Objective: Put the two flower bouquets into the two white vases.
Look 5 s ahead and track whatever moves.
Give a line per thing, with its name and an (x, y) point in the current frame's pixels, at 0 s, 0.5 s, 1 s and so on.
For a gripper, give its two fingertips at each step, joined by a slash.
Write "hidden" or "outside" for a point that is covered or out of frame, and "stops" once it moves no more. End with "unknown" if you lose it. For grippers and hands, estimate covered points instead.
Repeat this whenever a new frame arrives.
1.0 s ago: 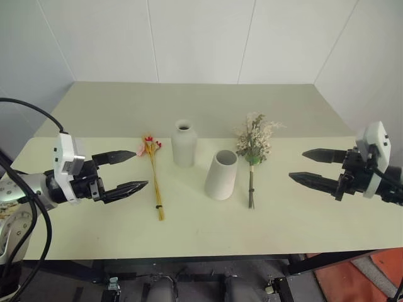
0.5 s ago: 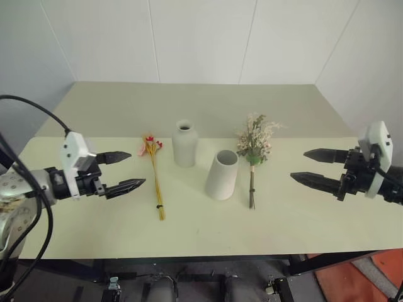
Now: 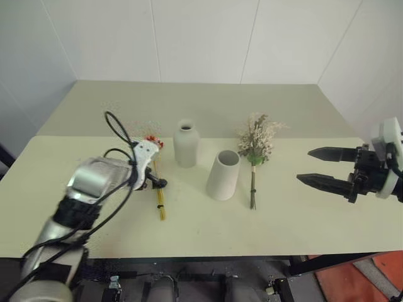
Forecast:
wheat bouquet with red and pink flowers: (155, 172) (157, 172) (133, 160) (149, 52) (178, 34) (192, 56) (191, 94) (192, 94) (193, 94) (191, 93) (186, 93)
rose bouquet with cream sprigs: (256, 155) (254, 155) (254, 155) (258, 156) (258, 156) (257, 156) (253, 154) (253, 154) (255, 154) (256, 151) (290, 69)
left gripper: (146, 175)/(166, 183) (155, 166)/(160, 168) (131, 155)/(136, 157) (148, 66)/(152, 68) (179, 36)/(183, 38) (188, 55)/(195, 59) (167, 86)/(188, 98) (141, 127)/(152, 159) (136, 143)/(141, 179) (138, 146)/(143, 182) (137, 146)/(144, 180)
right gripper: (307, 153)/(296, 176) (309, 154)/(297, 177) (308, 155)/(297, 178) (306, 156)/(294, 179) (302, 157)/(291, 181) (303, 155)/(290, 178) (298, 155)/(286, 177) (276, 153)/(257, 176) (270, 145)/(248, 168) (263, 158)/(253, 164) (282, 87)/(273, 87)

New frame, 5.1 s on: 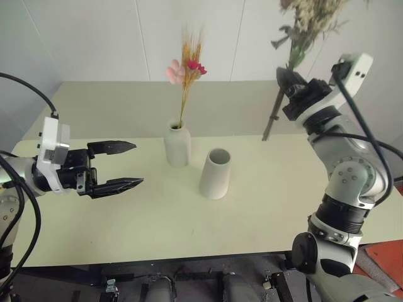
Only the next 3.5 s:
rose bouquet with cream sprigs: (298, 49) (238, 62) (230, 81) (227, 94) (223, 94) (216, 100) (194, 122) (197, 121)
right gripper: (286, 69)/(278, 68) (228, 81)/(220, 81) (232, 113)/(219, 117) (244, 139)/(224, 148) (231, 124)/(217, 128) (214, 127)/(205, 131) (238, 134)/(232, 141) (286, 155)/(273, 166)

